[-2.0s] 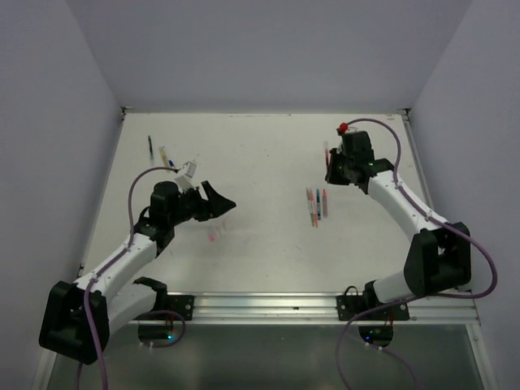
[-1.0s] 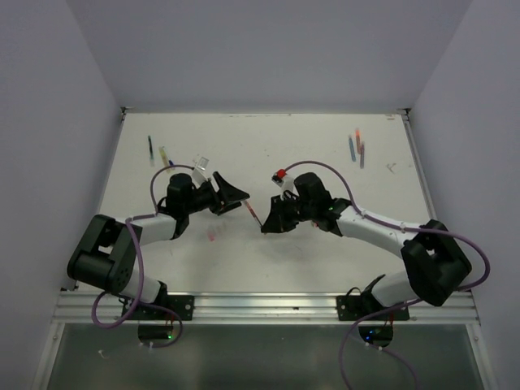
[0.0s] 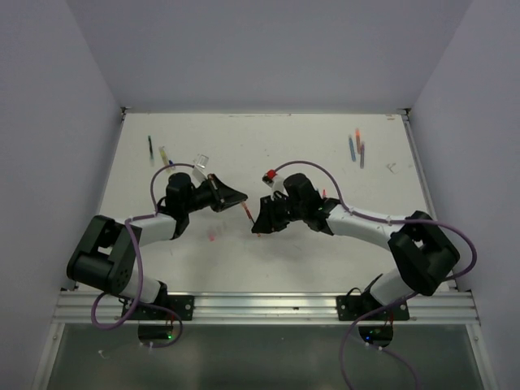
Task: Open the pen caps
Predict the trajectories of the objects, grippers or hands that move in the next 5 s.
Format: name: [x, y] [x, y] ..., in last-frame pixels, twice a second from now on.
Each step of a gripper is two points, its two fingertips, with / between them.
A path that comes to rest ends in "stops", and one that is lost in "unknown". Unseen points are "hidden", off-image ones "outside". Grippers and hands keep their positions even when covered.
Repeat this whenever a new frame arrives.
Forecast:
red pen: [250, 218] [250, 217] [264, 222] [270, 184] [274, 172] stops
clear pen cap: [242, 202] [241, 201] [236, 185] [234, 173] [239, 178] [242, 184] stops
robot's left gripper: [246, 197]/[246, 196] [245, 195]/[245, 195] [241, 183]/[241, 183] [235, 164]/[235, 164] [239, 178]/[239, 178] [238, 181]/[242, 180] [235, 186]/[242, 183] [227, 177]/[237, 175] [239, 186]/[249, 185] [240, 188]/[250, 187] [239, 192]/[250, 191]
robot's right gripper: [252, 230]/[256, 228] [244, 219]/[245, 219] [256, 220]/[257, 219] [267, 180]/[268, 180] [272, 170]/[274, 170] [274, 174]/[275, 174] [273, 174]/[277, 173] [278, 165]/[291, 163] [335, 149]/[349, 152] [338, 153]/[352, 155] [344, 155]/[358, 158]

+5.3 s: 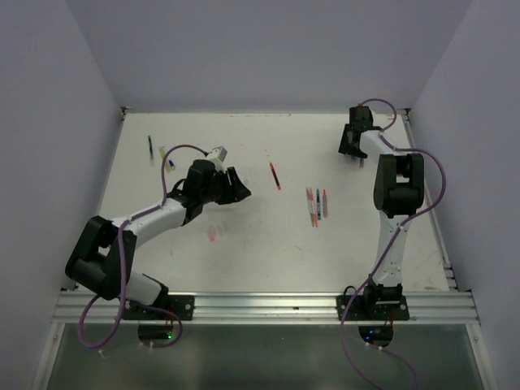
blue pen: [352, 148] [335, 151] [303, 163] [261, 184] [249, 190] [247, 189] [245, 188] [246, 186] [255, 179] [271, 168] [288, 172]
light blue pen cap: hidden hidden [300, 153] [255, 173] [241, 179] [241, 178] [240, 177] [241, 175] [238, 172] [224, 171] [234, 180]
robot's left gripper: [239, 194]/[250, 192] [239, 194]/[250, 193] [241, 186]/[251, 182] [236, 174]/[246, 169] [236, 176]/[245, 170] [240, 174]/[243, 172] [243, 173]/[243, 173] [241, 176]/[242, 176] [232, 160]/[232, 160] [225, 167]/[225, 166] [234, 182]/[235, 182]
robot's right gripper: [345, 153]/[358, 156] [345, 152]/[345, 152] [284, 163]/[284, 163] [255, 193]/[255, 193] [251, 196]/[252, 196] [248, 192]/[248, 191] [242, 190]/[245, 189] [246, 191]/[247, 190] [248, 193]/[250, 192] [270, 170]/[272, 170] [288, 178]/[289, 178]

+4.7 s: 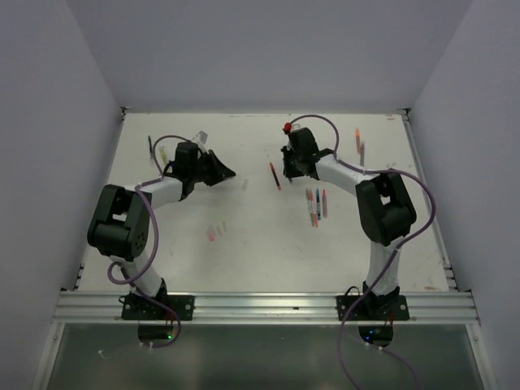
light blue pen cap: [233, 177] [236, 183] [240, 184] stops
grey-purple pen: [362, 155] [362, 155] [362, 155] [362, 155] [362, 155] [362, 155] [362, 155] [362, 155] [363, 154] [340, 148] [277, 176]
lilac pen cap: [362, 145] [362, 145] [362, 145] [362, 145] hidden hidden hidden hidden hidden hidden [253, 174]
robot's left gripper: [233, 174]/[233, 174] [235, 182]/[236, 181] [234, 184]/[238, 181] [233, 182]/[239, 179] [231, 182]/[238, 178] [235, 182]/[241, 178] [235, 181]/[242, 178] [235, 181]/[242, 178] [235, 182]/[242, 178] [243, 179]/[252, 174] [250, 174]/[257, 168]
robot's right gripper: [285, 173]/[287, 173] [286, 177]/[288, 177] [284, 176]/[286, 175] [280, 174]/[287, 174] [332, 153]/[345, 156] [352, 156]/[364, 159] [359, 160]/[370, 163] [360, 161]/[367, 163] [364, 163]/[364, 163] [333, 149]/[334, 149] [270, 187]/[271, 187]

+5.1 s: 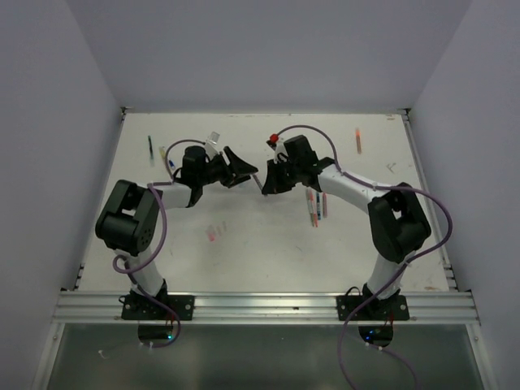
grey-purple pen: [259, 184] [257, 185] [255, 186] [254, 185] hidden [286, 175] [291, 173] stops
lilac pen cap: [253, 174] [251, 175] [250, 176] [248, 173] [239, 166] [234, 172] [234, 182] [237, 184] stops
robot's left gripper: [250, 176]/[257, 170] [251, 175]/[256, 169] [254, 171]/[254, 171] [253, 171]/[253, 170] [241, 161]/[242, 161] [233, 169]/[233, 168] [232, 181]/[233, 180] [230, 183]/[235, 180] [230, 183]/[236, 180] [230, 181]/[236, 177] [232, 179]/[238, 176]
robot's right gripper: [264, 191]/[265, 191] [260, 193]/[260, 192] [255, 191]/[260, 189] [250, 187]/[251, 186] [267, 202]/[269, 201] [281, 165]/[283, 164] [291, 171]/[293, 171] [291, 171]/[293, 171] [289, 172]/[293, 171] [301, 159]/[312, 159] [342, 144]/[357, 148]

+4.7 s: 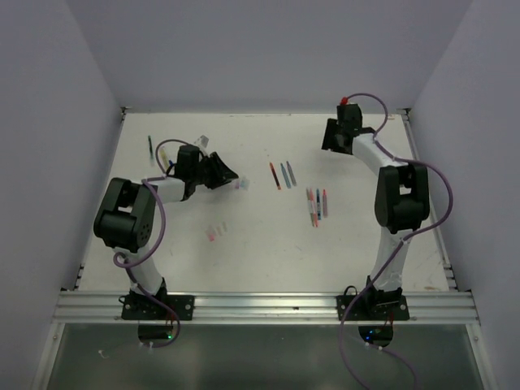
orange pen: hidden hidden [358, 141] [358, 141] [328, 140] [287, 161] [254, 183] [252, 185] [250, 186] [250, 187] [254, 192]
orange pen cap: hidden hidden hidden hidden [319, 128] [284, 151] [248, 174] [247, 175] [245, 175] [239, 170] [229, 161]
robot's left gripper: [231, 179]/[237, 176] [233, 179]/[239, 175] [235, 179]/[241, 175] [238, 181]/[243, 177] [239, 176]/[246, 171] [246, 169]/[252, 163] [248, 173]/[253, 167] [249, 170]/[250, 169] [248, 170]/[249, 169] [242, 175]/[242, 174] [230, 156]/[231, 155]
robot's right gripper: [326, 147]/[340, 150] [346, 148]/[361, 152] [354, 148]/[368, 153] [357, 148]/[359, 148] [341, 153]/[341, 153] [277, 166]/[278, 166] [258, 190]/[258, 190] [255, 193]/[256, 193] [249, 183]/[249, 183] [245, 188]/[246, 188] [252, 191]/[252, 190]

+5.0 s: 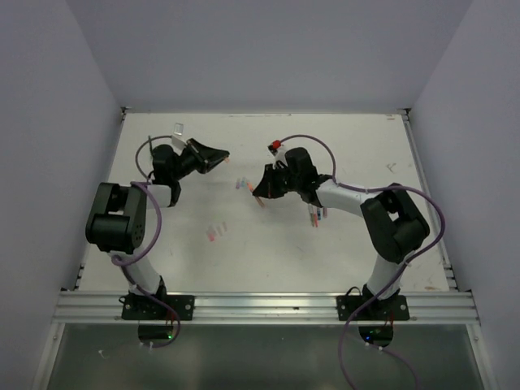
orange pen: [256, 195] [280, 176] [301, 172] stops
orange pen cap: [227, 158] [221, 164] [222, 179] [233, 182] stops
robot's left gripper: [228, 154]/[228, 153] [218, 155]/[219, 155] [223, 178]/[224, 178] [224, 180]/[229, 178] [219, 178]/[226, 174] [184, 151]/[195, 144] [153, 143]/[161, 137] [143, 156]/[150, 150] [147, 164]/[153, 159] [147, 164]/[150, 162] [150, 166]/[152, 164]
robot's right gripper: [254, 193]/[254, 193] [275, 179]/[275, 179] [305, 167]/[305, 167] [302, 168]/[302, 168] [299, 168]/[300, 168] [296, 165]/[303, 165] [291, 150]/[299, 150] [289, 150]/[297, 150] [288, 149]/[296, 149] [288, 150]/[296, 150] [285, 153]/[293, 153]

